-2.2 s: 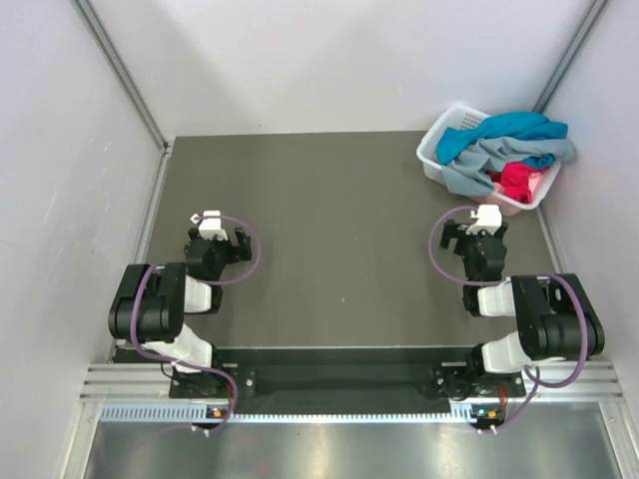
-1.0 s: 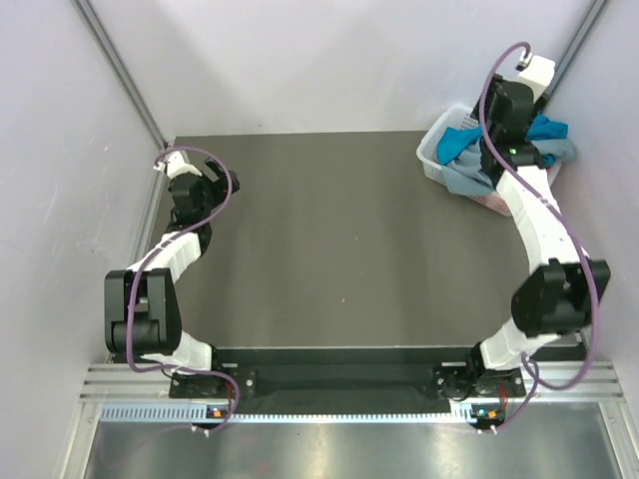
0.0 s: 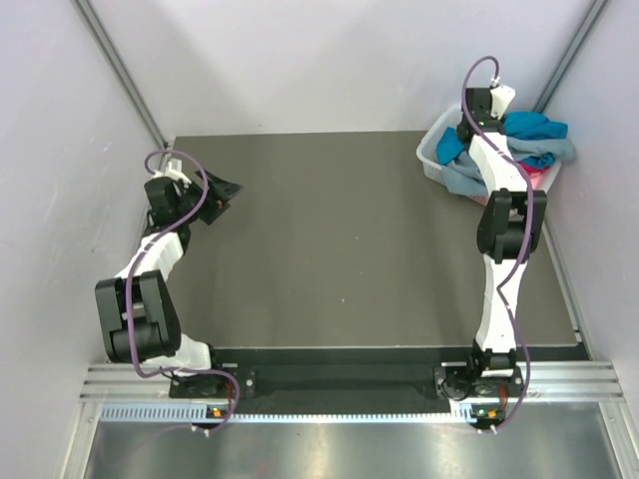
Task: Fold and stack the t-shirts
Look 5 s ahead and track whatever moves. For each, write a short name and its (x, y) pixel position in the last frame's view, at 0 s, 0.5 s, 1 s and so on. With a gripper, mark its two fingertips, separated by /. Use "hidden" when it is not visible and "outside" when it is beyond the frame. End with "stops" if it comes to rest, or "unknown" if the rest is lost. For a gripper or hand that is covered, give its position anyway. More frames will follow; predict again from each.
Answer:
teal t-shirt: (502, 135) (515, 103) (530, 64) (440, 122) (355, 292) (352, 296) (352, 296) (352, 296) (354, 296) (359, 290) (371, 285)
grey-blue t-shirt: (494, 163) (490, 161) (485, 159) (476, 165) stops
robot's left gripper: (230, 203)/(242, 186) (250, 212)/(265, 199) (245, 213)/(261, 202) (241, 229)/(259, 214) (241, 241)/(264, 226) (279, 273)/(306, 265) (271, 264)/(283, 256) (260, 274)/(271, 264) (265, 278)/(285, 263) (280, 264)/(305, 261) (321, 275)/(339, 279)
robot's right gripper: (472, 134)/(484, 141) (481, 114)/(481, 114) outside (415, 3)/(415, 3) (359, 211)/(389, 213) (366, 276)/(391, 274) (326, 273)/(339, 263) (326, 281)/(336, 269) (337, 266)/(338, 265) (360, 235)/(361, 234) (374, 236)/(374, 236)

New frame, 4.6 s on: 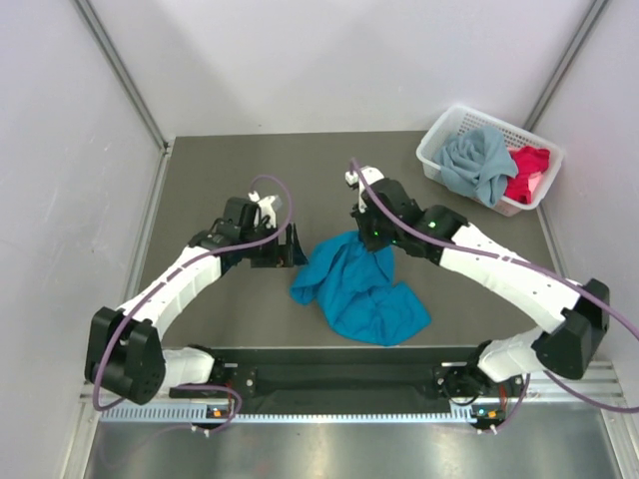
teal t-shirt: (360, 288) (374, 285) (442, 261) (431, 217) (328, 223) (301, 228) stops
robot's left gripper: (282, 264)/(308, 263) (328, 276)/(337, 278) (383, 248)/(383, 248) (400, 230)/(400, 230) (217, 235)/(233, 225) (262, 260)/(280, 254) (281, 283)/(299, 278) (275, 288)/(291, 282) (274, 298)/(290, 291) stops
robot's right gripper: (363, 235)/(363, 235) (376, 236)/(377, 235) (493, 201)/(494, 201) (521, 133)/(521, 133) (293, 134)/(322, 130) (376, 206)/(394, 205) (411, 230)/(426, 232) (410, 228)/(417, 229) (411, 225)/(417, 226) (409, 227)/(414, 228) (414, 229)/(420, 230)

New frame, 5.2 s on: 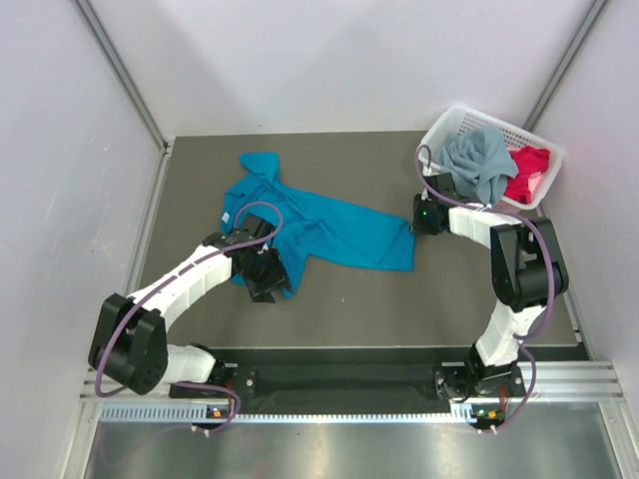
teal t-shirt: (301, 228) (301, 228) (301, 228) (301, 228) (307, 224) (316, 220) (312, 226) stops
robot's left gripper: (275, 300)/(291, 291) (275, 300)/(292, 290) (278, 303)/(294, 293) (281, 297)/(291, 291) (281, 265)/(281, 265) (239, 221)/(239, 221) (252, 252)/(252, 252) (259, 250)/(259, 250) stops
robot's right gripper: (413, 230)/(418, 231) (413, 233)/(413, 233) (415, 229)/(415, 229) (412, 225)/(412, 225) (425, 220)/(425, 220) (427, 218)/(427, 218) (405, 241)/(419, 240) (405, 252)/(416, 252) stops

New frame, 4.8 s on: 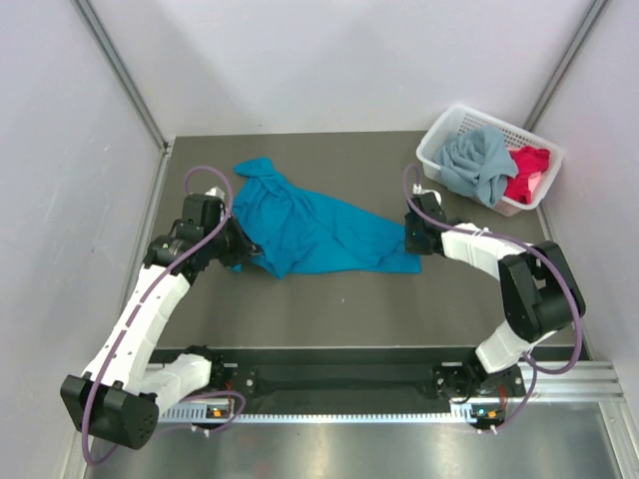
teal t-shirt: (312, 228) (312, 226) (313, 149) (302, 227) (299, 201) (298, 189) (299, 189) (299, 189) (299, 203) (299, 227) (299, 251)
robot's left gripper: (260, 251)/(260, 251) (255, 244)/(255, 244) (195, 96)/(195, 96) (202, 186)/(202, 186) (175, 114)/(175, 114) (138, 61)/(138, 61) (2, 64)/(2, 64) (55, 13)/(55, 13) outside outside (138, 72)/(138, 72)
robot's right gripper: (408, 248)/(414, 248) (413, 240)/(413, 240) (459, 110)/(459, 110) (442, 213)/(442, 213) (458, 158)/(458, 158) (511, 53)/(511, 53) (632, 43)/(632, 43) (564, 16)/(564, 16) (503, 18)/(503, 18) (562, 63)/(562, 63) (494, 98)/(494, 98)

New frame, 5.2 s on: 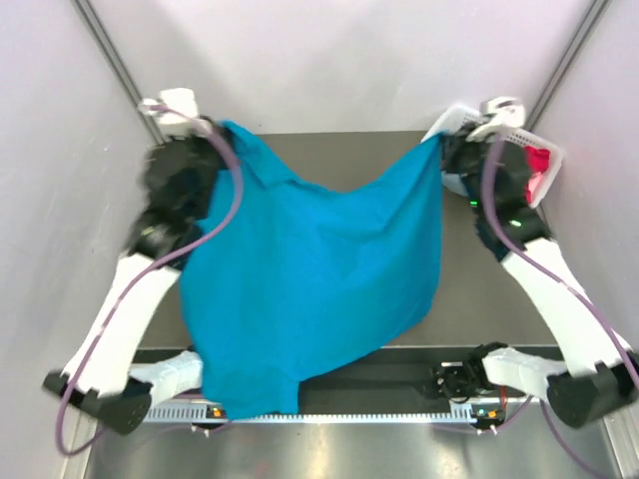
teal t-shirt: (302, 268) (310, 251) (318, 237) (318, 237) (318, 238) (319, 251) (319, 253) (319, 253) (297, 210) (276, 150) (283, 199)
robot's left gripper: (226, 123)/(226, 123) (243, 184)/(243, 184) (243, 147)/(243, 147) (248, 165)/(248, 165) (239, 165)/(239, 165) (242, 204)/(242, 204) (244, 216)/(244, 216) (238, 211)/(238, 211) (200, 98)/(200, 98) (96, 71)/(96, 71) (61, 55)/(61, 55)
robot's right gripper: (446, 133)/(446, 133) (405, 163)/(405, 163) (408, 135)/(408, 135) (407, 142)/(407, 142) (416, 155)/(416, 155) (422, 169)/(422, 169) (424, 177)/(424, 177) (425, 177)/(425, 177) (418, 117)/(418, 117) (472, 95)/(472, 95) (500, 78)/(500, 78)

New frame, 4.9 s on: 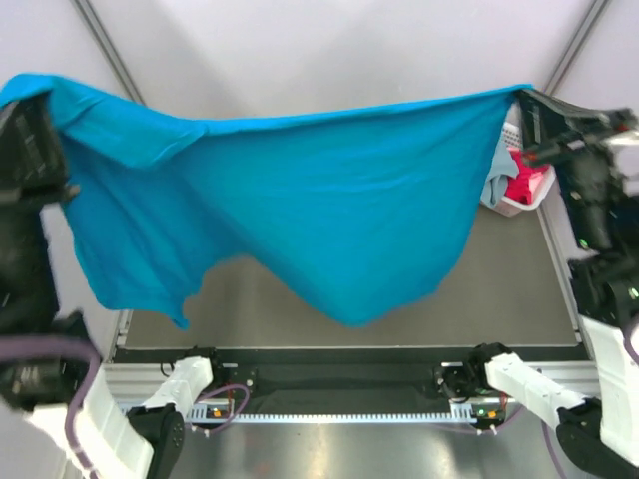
teal t-shirt: (283, 194) (287, 236) (301, 246) (312, 236) (312, 237) (312, 242) (314, 251) (316, 256) stops
robot's left gripper: (31, 69)/(31, 69) (222, 160)/(222, 160) (243, 170)/(243, 170) (244, 160)/(244, 160) (241, 154)/(241, 154) (247, 178)/(247, 178) (243, 204)/(243, 204) (242, 224)/(242, 224) (230, 223)/(230, 223) (218, 239)/(234, 226) (195, 224)/(211, 211)
robot's right gripper: (519, 83)/(519, 83) (401, 145)/(401, 145) (393, 149)/(393, 149) (406, 136)/(406, 136) (403, 146)/(403, 146) (405, 163)/(405, 163) (416, 180)/(416, 180) (420, 192)/(420, 192) (420, 195)/(421, 195) (415, 200)/(430, 200) (401, 178)/(418, 180)

